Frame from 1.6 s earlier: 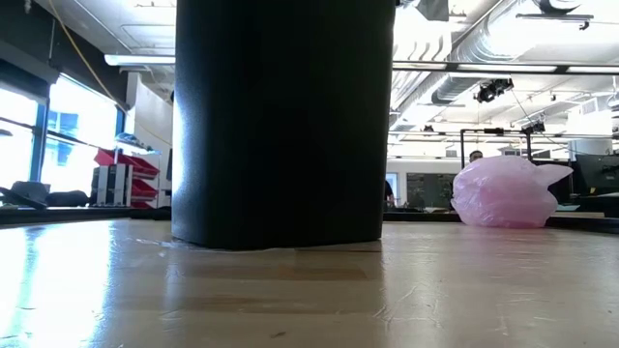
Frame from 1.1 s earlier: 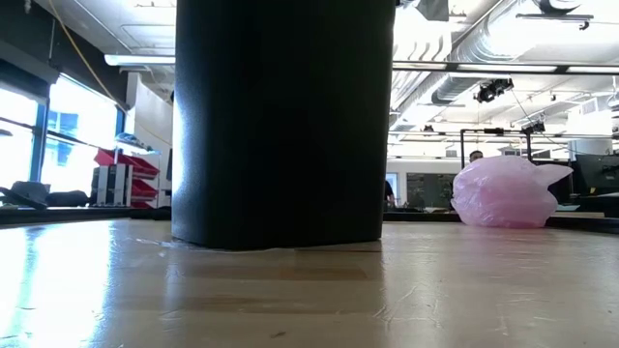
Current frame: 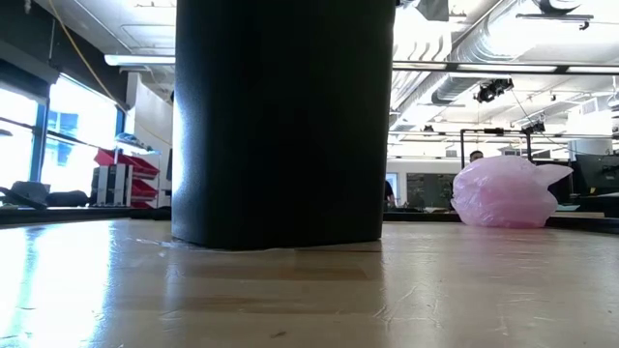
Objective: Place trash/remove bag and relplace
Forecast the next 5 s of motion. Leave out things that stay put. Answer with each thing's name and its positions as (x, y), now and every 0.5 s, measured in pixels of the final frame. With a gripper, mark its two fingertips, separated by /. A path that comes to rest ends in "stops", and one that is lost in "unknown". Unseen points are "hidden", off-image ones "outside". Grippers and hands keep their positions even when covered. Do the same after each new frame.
teal plastic trash bag: hidden hidden hidden hidden hidden hidden hidden hidden hidden (455, 15) (368, 85)

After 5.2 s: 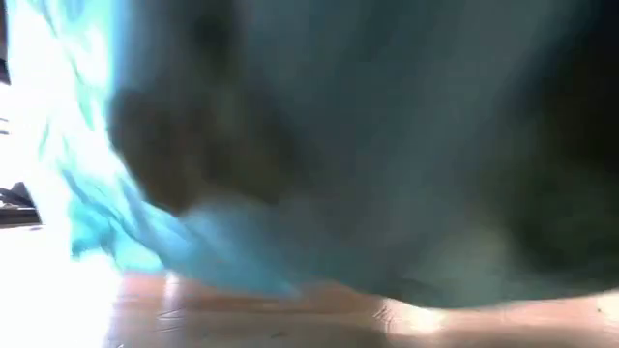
teal plastic trash bag: (324, 121) (314, 155) (314, 155) (314, 155) (323, 149) (339, 140) (340, 143) (340, 147) (343, 153) (329, 155) (314, 166)

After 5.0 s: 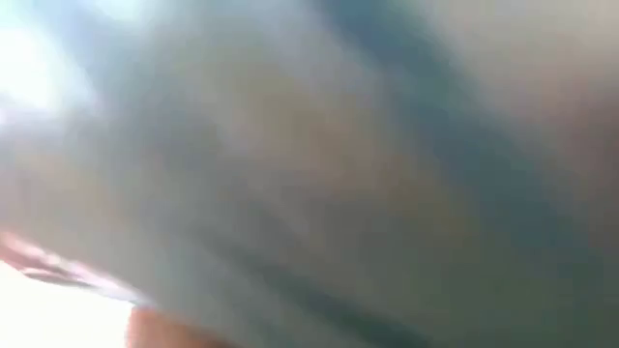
teal plastic trash bag: (314, 166) (312, 170) (310, 173) (309, 174) (309, 174) (309, 174) (309, 174) (319, 155) (368, 58) (398, 26) (417, 37)

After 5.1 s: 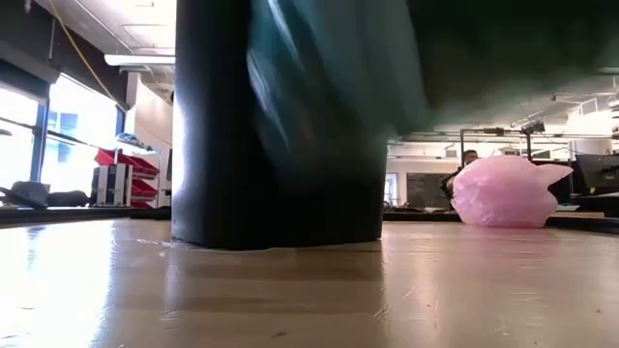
teal plastic trash bag: (421, 39) (376, 16) (372, 19) (346, 48) (319, 77) (310, 53) (366, 73) (413, 103) (426, 130) (335, 118) (244, 106)

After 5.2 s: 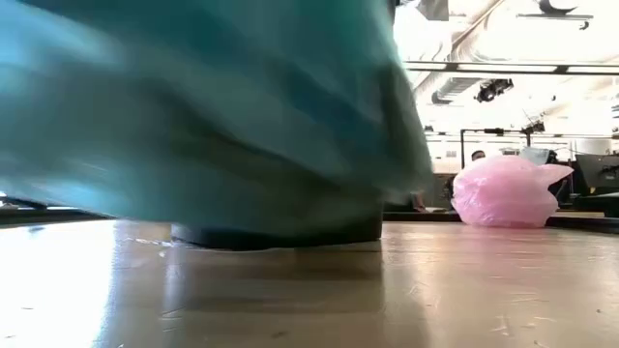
teal plastic trash bag: (208, 102) (152, 114) (95, 126) (73, 133) (73, 140) (70, 147) (70, 147) (70, 147) (67, 169) (67, 176) (68, 170)
left gripper: outside outside outside outside outside outside outside (136, 62)/(142, 58) (86, 126)/(95, 122) outside outside

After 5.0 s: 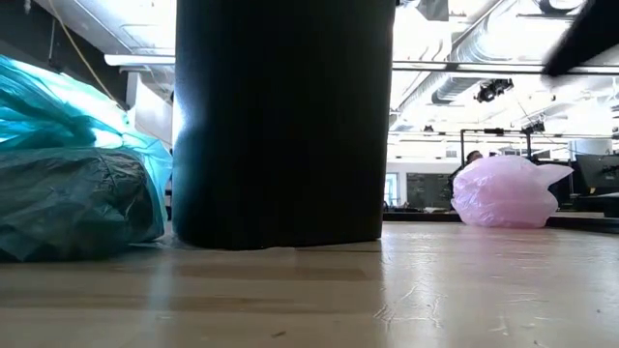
right gripper: (544, 72)/(552, 76) (508, 126)/(525, 125) (509, 148)/(529, 149) (568, 155)/(584, 159) (605, 164)/(617, 166) (605, 164)/(617, 166) (605, 164)/(617, 166) (605, 164)/(617, 166) (612, 167)/(617, 169) (602, 168)/(612, 171) (496, 123)/(508, 136)

